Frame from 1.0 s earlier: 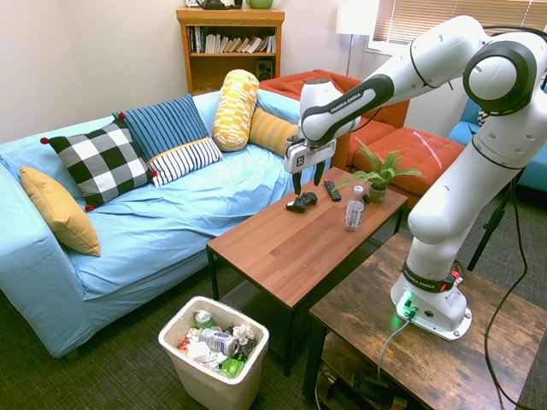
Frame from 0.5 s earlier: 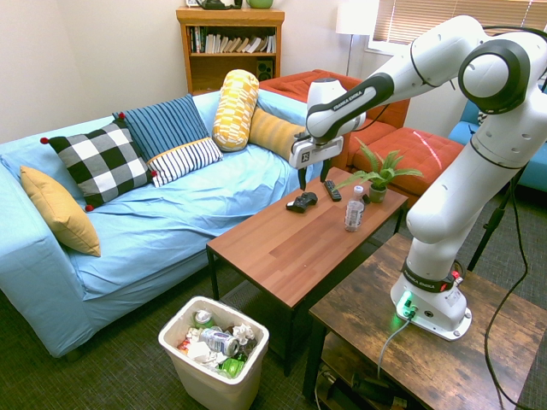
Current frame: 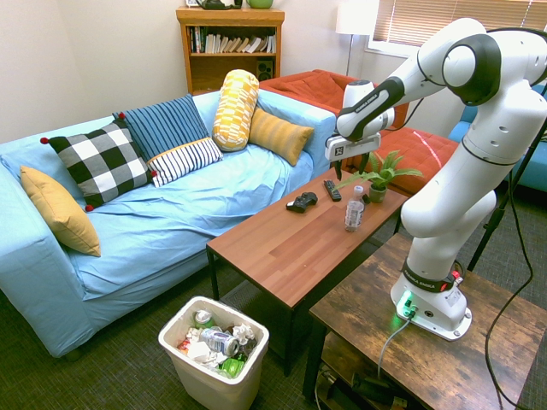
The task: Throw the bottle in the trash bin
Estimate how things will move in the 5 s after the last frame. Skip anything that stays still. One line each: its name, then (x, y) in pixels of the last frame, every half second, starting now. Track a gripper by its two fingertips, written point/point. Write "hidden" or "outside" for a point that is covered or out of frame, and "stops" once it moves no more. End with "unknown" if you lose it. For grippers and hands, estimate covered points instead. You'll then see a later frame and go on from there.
clear plastic bottle: (355, 211) (355, 211) (355, 211) (355, 211) (354, 211) (338, 195) (312, 192) (266, 234) (220, 276) (211, 299) (207, 319)
robot gripper: (340, 179)/(360, 174) (348, 190)/(369, 185) (346, 195)/(367, 191) (347, 198)/(367, 194) (349, 199)/(361, 196) (335, 183)/(346, 181) (310, 182)/(320, 179) (259, 226)/(271, 221) (209, 271)/(221, 263) (193, 283)/(210, 272) (182, 290)/(204, 275)

